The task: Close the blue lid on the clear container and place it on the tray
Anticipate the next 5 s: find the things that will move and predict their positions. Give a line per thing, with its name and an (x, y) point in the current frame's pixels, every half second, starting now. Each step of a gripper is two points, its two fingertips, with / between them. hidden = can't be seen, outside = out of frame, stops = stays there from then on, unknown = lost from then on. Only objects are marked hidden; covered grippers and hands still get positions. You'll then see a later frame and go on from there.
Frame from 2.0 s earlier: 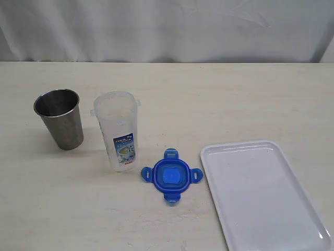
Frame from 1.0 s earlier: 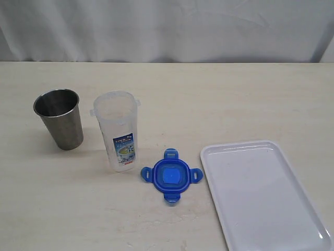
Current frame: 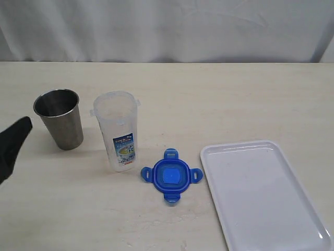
robot's left gripper: outside/(28, 122) (9, 118)/(57, 140) (35, 118)/(75, 137) (43, 114)/(81, 132) (52, 113)/(87, 131) (55, 108)/(90, 127) (54, 108)/(89, 125) (54, 108)/(89, 125) (57, 103)/(91, 118) (63, 104)/(88, 116) (69, 106)/(93, 119)

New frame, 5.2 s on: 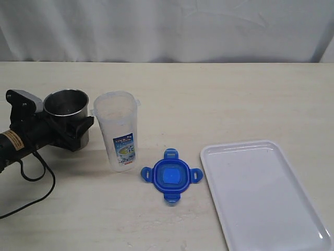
stainless steel cup: (68, 119) (65, 110) (48, 65) (51, 60) (60, 65) (69, 70) (71, 65) (73, 68) (75, 71) stops
robot's left gripper: (69, 106)/(93, 119) (66, 99)/(91, 112) (43, 46)/(73, 57) (68, 57)/(95, 80) (72, 54)/(99, 81) (72, 52)/(99, 82) (72, 44)/(99, 76) (75, 47)/(99, 81) (76, 52)/(98, 87) stops

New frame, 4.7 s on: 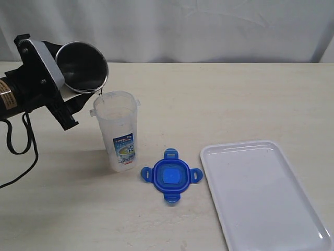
stainless steel cup: (75, 72) (75, 73) (75, 73) (75, 73) (76, 73) (76, 73) (75, 73) (75, 73) (74, 72) (63, 62) (58, 52)
robot's left gripper: (77, 51)/(97, 87) (77, 51)/(96, 88) (78, 51)/(96, 88) (78, 51)/(96, 88) (78, 51)/(95, 88) (78, 51)/(95, 88) (79, 50)/(95, 89) (79, 50)/(94, 89) (75, 53)/(98, 87) (56, 49)/(88, 66) (57, 42)/(88, 48)

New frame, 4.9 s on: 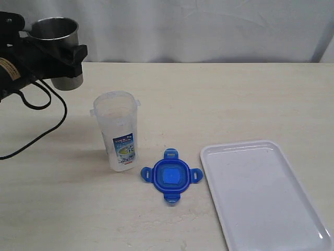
stainless steel cup: (58, 53) (56, 51) (54, 55) (53, 55) (60, 62) (75, 68) (82, 72) (85, 74) stops
robot's left gripper: (54, 41)/(86, 49) (51, 42)/(79, 43) (48, 43)/(73, 43) (48, 45)/(72, 47) (56, 51)/(78, 55) (76, 54)/(94, 59) (86, 62)/(103, 71) (87, 63)/(104, 72) (88, 64)/(104, 74) (90, 72)/(107, 86) (76, 69)/(93, 84)

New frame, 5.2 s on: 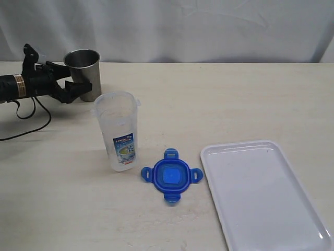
robot's left gripper: (76, 70)/(91, 85) (71, 76)/(83, 92) (54, 82)/(64, 91) (36, 44)/(47, 50) (7, 6)/(26, 11) outside outside outside outside outside outside

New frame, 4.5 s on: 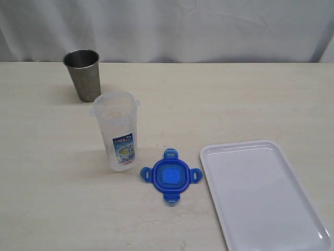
robot's left gripper: outside outside outside outside outside (68, 167)/(84, 166) (120, 178)/(149, 181) (121, 182)/(149, 183) (116, 183)/(145, 184) (113, 183)/(142, 186) (108, 176)/(137, 179)

